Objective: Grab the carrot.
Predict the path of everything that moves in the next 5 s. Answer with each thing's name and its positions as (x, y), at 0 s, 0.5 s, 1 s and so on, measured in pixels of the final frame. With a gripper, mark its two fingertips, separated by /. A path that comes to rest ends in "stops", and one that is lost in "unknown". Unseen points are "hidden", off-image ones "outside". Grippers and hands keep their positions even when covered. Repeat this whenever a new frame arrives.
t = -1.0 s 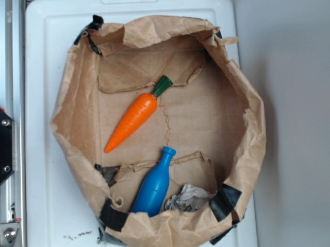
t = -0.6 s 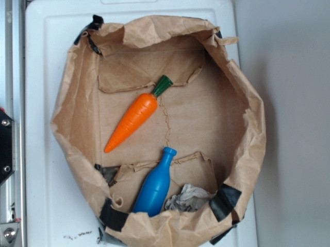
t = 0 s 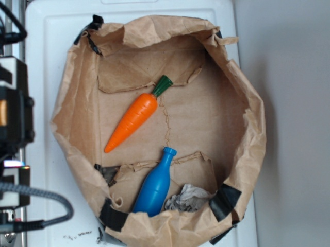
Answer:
orange toy carrot: (137, 114) (137, 114) (137, 114) (137, 114) (137, 114) (137, 114) (130, 111) (114, 114) (105, 116) stops
black robot gripper: (14, 165)/(12, 79) (74, 153)/(63, 79) (137, 162)/(127, 84) (147, 152)/(140, 82) (156, 150)/(145, 81) (171, 144)/(158, 89) (169, 142)/(156, 91) (149, 137)/(139, 86) (143, 120)/(134, 73) (141, 108)/(132, 64) (139, 119)/(130, 72)

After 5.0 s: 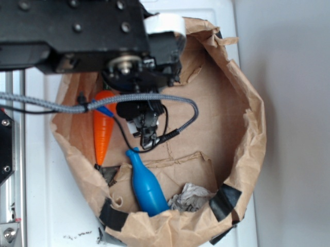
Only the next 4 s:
orange toy carrot: (105, 116) (105, 116) (105, 116) (105, 116) (105, 116) (106, 116) (109, 116) (102, 120) (88, 116)
blue plastic bottle: (148, 188) (148, 188) (148, 188) (148, 188) (148, 188) (154, 183) (164, 175) (149, 184) (146, 186)
black robot gripper: (139, 119)/(130, 72) (136, 132)/(131, 82) (136, 144)/(132, 92) (136, 145)/(122, 92) (130, 144)/(105, 92) (125, 137)/(102, 97) (119, 128)/(101, 107) (108, 130)/(93, 110) (91, 127)/(77, 108)

